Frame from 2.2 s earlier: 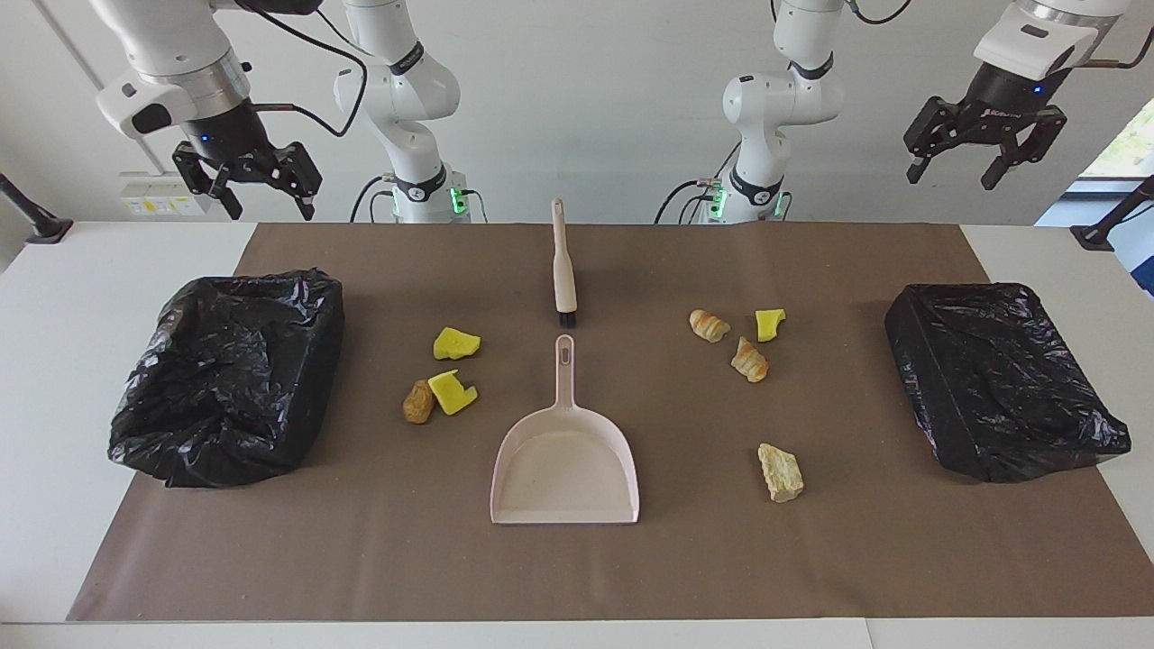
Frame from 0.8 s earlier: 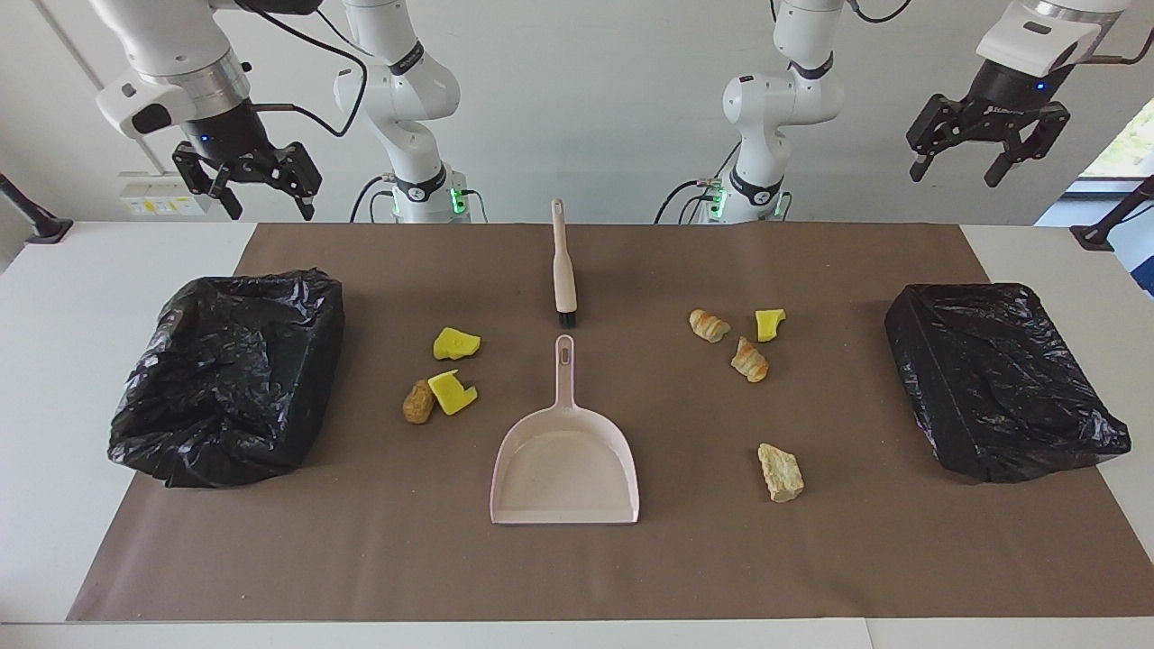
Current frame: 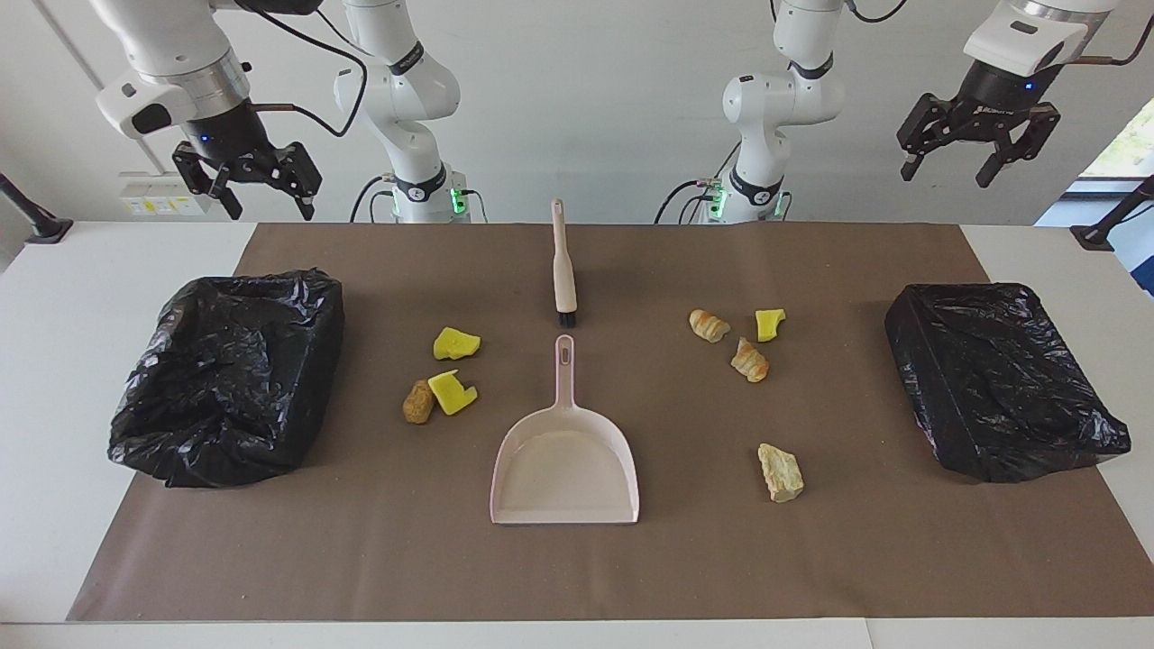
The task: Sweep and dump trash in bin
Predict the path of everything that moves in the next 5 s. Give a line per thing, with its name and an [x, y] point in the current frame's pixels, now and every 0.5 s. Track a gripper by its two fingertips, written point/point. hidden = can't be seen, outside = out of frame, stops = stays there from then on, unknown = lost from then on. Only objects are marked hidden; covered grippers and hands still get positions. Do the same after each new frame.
robot's left gripper: [902, 174]/[974, 179] [886, 171]/[958, 178] [879, 170]/[950, 177] [877, 172]/[948, 179] [871, 173]/[941, 181] [831, 180]/[899, 190] [734, 203]/[793, 214] [645, 215]/[698, 223] [575, 222]/[620, 227] [545, 224]/[587, 226] [547, 235]/[580, 235]

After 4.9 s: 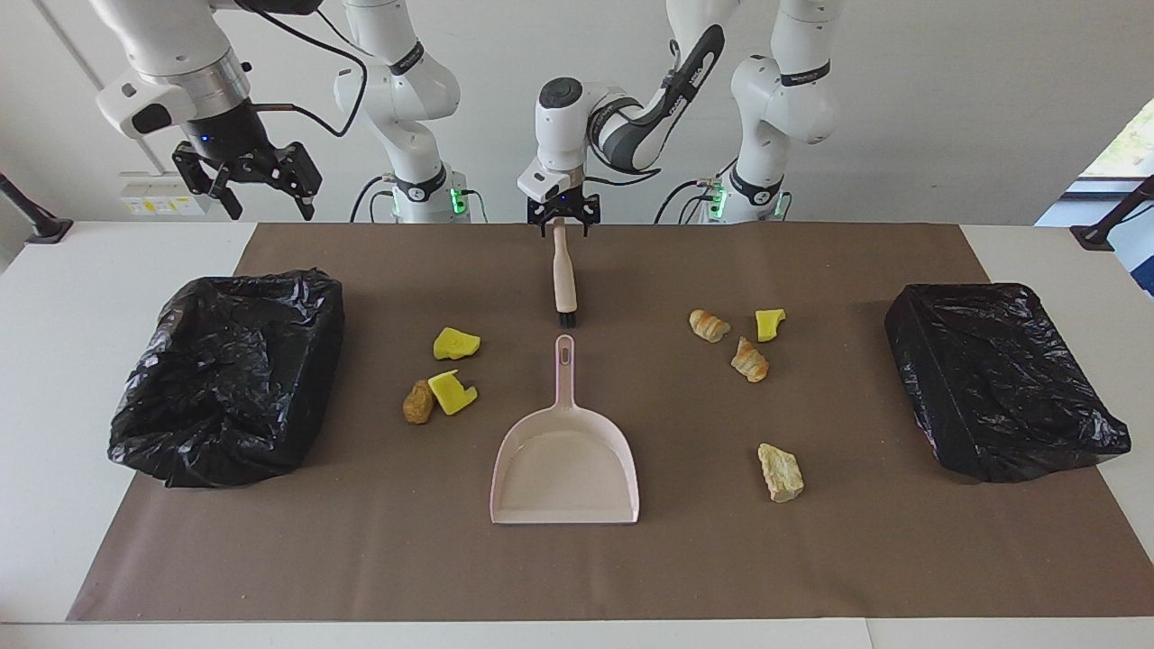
hand brush with black bristles: [563, 269] [563, 269] [578, 273] [645, 292] [730, 308] [772, 306] [802, 288] [784, 288] [762, 300] [753, 306] [760, 299]
small yellow sponge piece: [770, 323] [770, 323] [770, 323] [770, 323] [770, 323] [770, 323] [769, 323] [764, 327] [743, 335] [727, 339] [727, 339]
robot's left gripper: [544, 234]/[582, 234] [557, 233]/[570, 233] [570, 236]/[581, 235] [634, 255]/[646, 252] [716, 265]/[728, 260] [759, 270]/[770, 264] [769, 252]/[780, 246] [751, 250]/[761, 243] [731, 266]/[741, 261] [722, 274]/[732, 269] [733, 259]/[744, 255]
robot's right gripper: [241, 215]/[308, 216] [241, 215]/[308, 216] [241, 215]/[308, 216] [241, 215]/[308, 216] [241, 215]/[308, 216] [241, 215]/[308, 216] [241, 215]/[308, 216] [245, 214]/[311, 215] [274, 221]/[339, 220] [393, 307]/[453, 309] [501, 343]/[555, 345]

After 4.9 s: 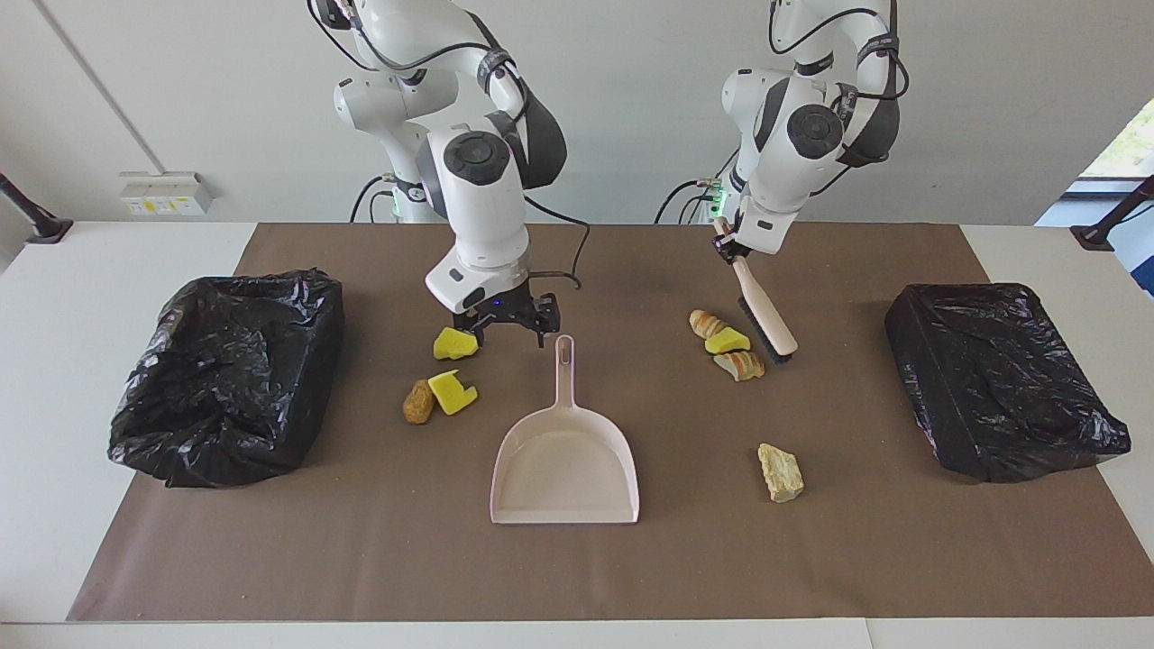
hand brush with black bristles: [759, 299] [764, 298] [766, 297] [766, 297] [766, 297] [764, 300] [748, 309] [729, 319] [683, 313] [630, 295] [618, 285]
pink dustpan: [564, 451] [564, 451] [564, 451] [563, 459] [560, 425] [552, 367] [564, 343] [572, 337] [573, 332] stops
small round croissant: [709, 324] [709, 324] [709, 324] [709, 324] [709, 324] [709, 324] [707, 324] [701, 324] [685, 325] [672, 326] [671, 326]
striped croissant: [739, 364] [739, 364] [739, 364] [739, 364] [739, 364] [739, 364] [732, 364] [715, 368] [670, 367] [633, 361] [629, 361]
small yellow sponge piece: [727, 339] [727, 339] [727, 339] [727, 339] [727, 339] [727, 339] [720, 340] [706, 344] [664, 340] [625, 335] [617, 332]
robot's left gripper: [730, 260]/[741, 255] [740, 260]/[750, 256] [741, 260]/[752, 255] [741, 259]/[752, 255] [741, 259]/[752, 255] [739, 262]/[750, 258] [728, 272]/[739, 269] [701, 284]/[713, 281] [658, 274]/[670, 273] [614, 250]/[627, 251] [629, 229]/[641, 231]
robot's right gripper: [480, 342]/[536, 343] [543, 366]/[592, 366] [535, 364]/[585, 366] [548, 371]/[565, 371] [505, 360]/[522, 353] [458, 310]/[469, 296] [473, 312]/[481, 298] [491, 316]/[495, 303] [490, 309]/[494, 297] stops

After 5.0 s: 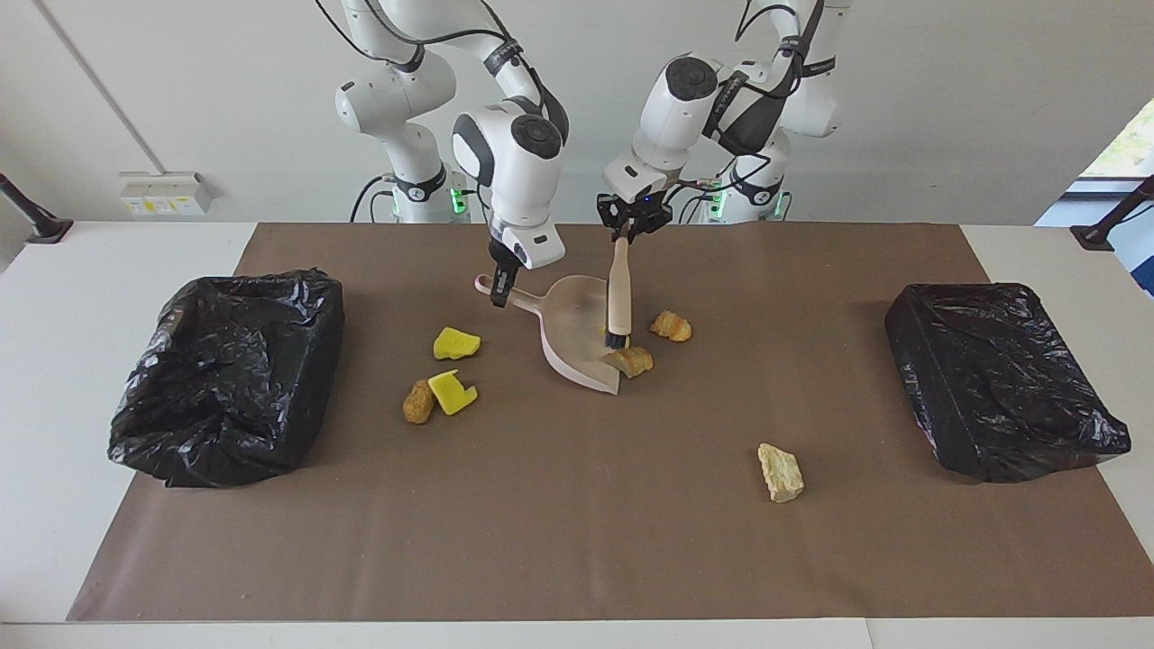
hand brush with black bristles: [618, 285] [697, 294] [710, 303] [673, 310] [640, 313] [630, 323] [712, 369] [752, 394] [809, 437] [837, 458] [799, 449]
small round croissant: [671, 326] [671, 326] [671, 326] [651, 325] [621, 325] [582, 326] stops
striped croissant: [629, 361] [629, 361] [629, 361] [628, 361] [614, 362] [590, 364] stops
small yellow sponge piece: [617, 332] [617, 317] [617, 317] [617, 317] [597, 324] [561, 335] stops
pale bread chunk: [779, 472] [779, 472] [779, 472] [779, 472] [779, 472] [779, 472] [779, 472] [779, 472] [779, 472] [779, 472] [762, 457]
robot's left gripper: [632, 229]/[644, 230] [681, 249]/[693, 248] [686, 266]/[697, 263] [639, 276]/[650, 275] [599, 274]/[610, 273] [604, 275]/[616, 275] [699, 321]/[712, 320] [782, 370]/[797, 372] [836, 399]/[851, 403] [840, 406]/[855, 411] [791, 388]/[805, 393]

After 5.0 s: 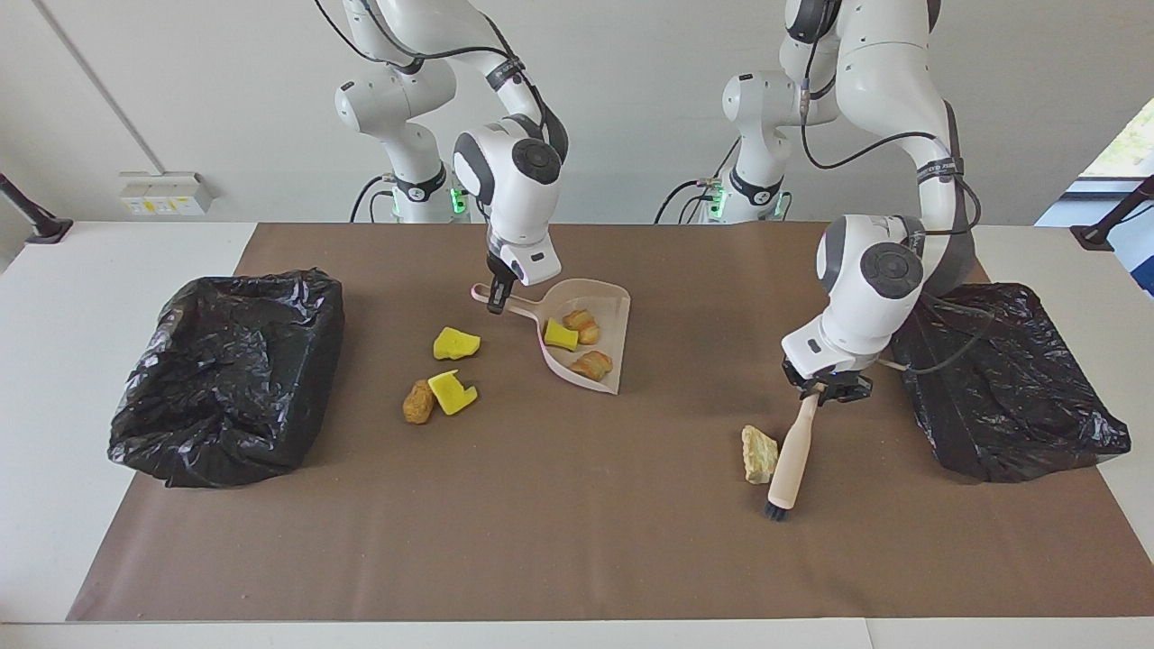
hand brush with black bristles: [793, 447] [738, 411] [627, 331] [638, 302] [701, 301] [689, 319] [651, 302] [637, 280] [672, 270] [675, 275] [641, 267]
pink dustpan: [575, 330] [579, 330] [579, 330] [579, 330] [579, 330] [579, 330] [579, 330] [579, 330] [578, 331] [569, 336] [523, 345]
small round croissant: [582, 326] [584, 325] [582, 323] [581, 319] [581, 319] [581, 319] [580, 318] [577, 313] [579, 313] [572, 317] [529, 324]
striped croissant: [590, 364] [593, 364] [575, 352] [579, 352] [579, 352] [579, 352] [579, 351] [581, 350] [580, 351] [570, 356] [521, 369]
small yellow sponge piece: [561, 335] [564, 334] [561, 325] [561, 324] [561, 324] [561, 324] [561, 324] [561, 324] [561, 325] [552, 329] [504, 337]
pale bread chunk: [759, 454] [711, 413] [608, 340] [615, 334] [618, 334] [613, 334] [611, 331] [606, 322] [615, 317] [608, 323] [569, 331]
robot's left gripper: [786, 385]/[799, 390] [701, 331]/[713, 335] [637, 287]/[649, 291] [646, 257]/[658, 261] [698, 251]/[711, 253] [684, 276]/[696, 277] [628, 245]/[640, 248] [657, 226]/[669, 228] [671, 222]/[684, 223] [672, 231]/[684, 231] [630, 225]/[642, 224]
robot's right gripper: [496, 312]/[501, 299] [499, 311]/[503, 298] [499, 311]/[503, 299] [499, 311]/[503, 299] [499, 311]/[503, 299] [499, 311]/[503, 299] [499, 311]/[503, 299] [499, 311]/[503, 299] [499, 311]/[503, 299] [494, 314]/[499, 301] [439, 317]/[448, 304]

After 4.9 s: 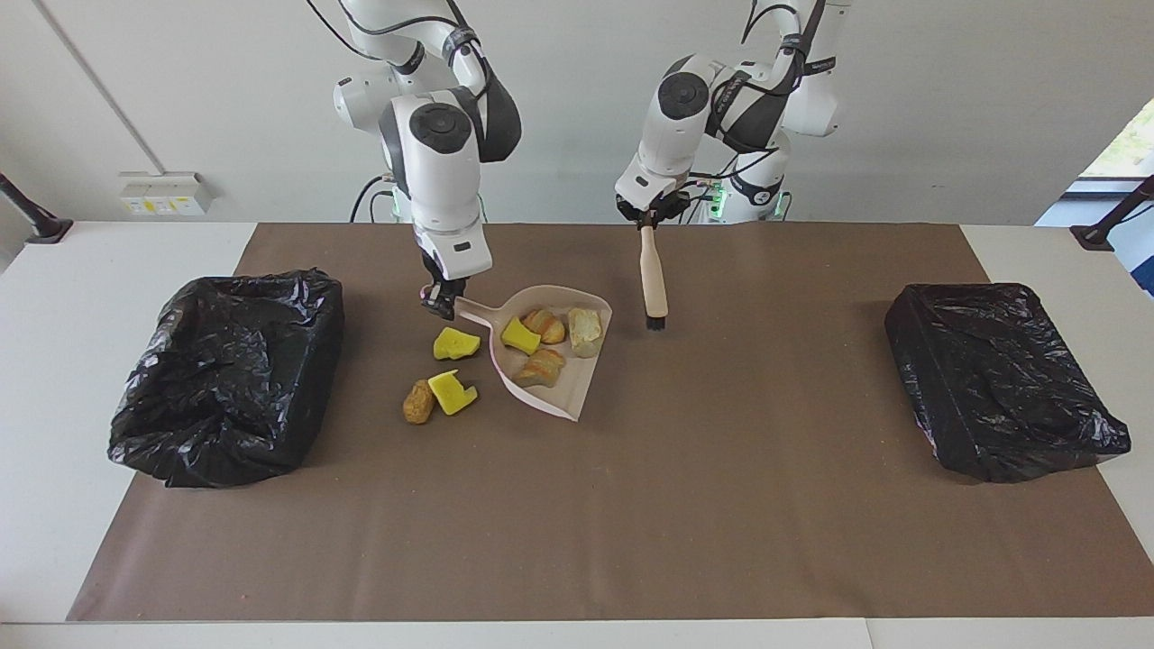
hand brush with black bristles: [651, 270] [604, 256] [600, 257] stops
pink dustpan: [539, 344] [460, 348] [368, 318] [293, 297] [249, 294] [205, 310] [169, 324] [154, 322] [143, 282] [197, 299] [338, 368]
small round croissant: [545, 324] [469, 324] [382, 293] [308, 273] [264, 273] [222, 290] [239, 317] [250, 324] [244, 332] hidden [243, 334]
striped croissant: [539, 368] [451, 375] [359, 344] [284, 323] [240, 321] [211, 338] [271, 323] [296, 314] stops
small yellow sponge piece: [521, 337] [439, 335] [350, 304] [276, 284] [230, 283] [190, 302] [210, 335] [235, 353] [225, 361] hidden [222, 362]
pale bread chunk: [584, 330] [509, 333] [414, 302] [340, 283] [298, 283] [262, 297] [263, 350] [279, 359] stops
robot's left gripper: [641, 227]/[653, 226] [593, 219]/[604, 219] [587, 221]/[598, 221] [586, 222]/[600, 222] [580, 231]/[622, 230] [644, 260]/[693, 264] [741, 235]/[802, 243] [833, 203]/[903, 208] [852, 209]/[923, 216] [863, 205]/[934, 211] [872, 204]/[943, 209]
robot's right gripper: [452, 318]/[460, 304] [370, 314]/[382, 299] [264, 288]/[276, 273] [214, 268]/[226, 252] [131, 263]/[146, 249] [58, 277]/[72, 262] [48, 296]/[55, 278] [35, 295]/[39, 275] outside/[9, 205] [102, 243]/[120, 231] [243, 279]/[265, 272]

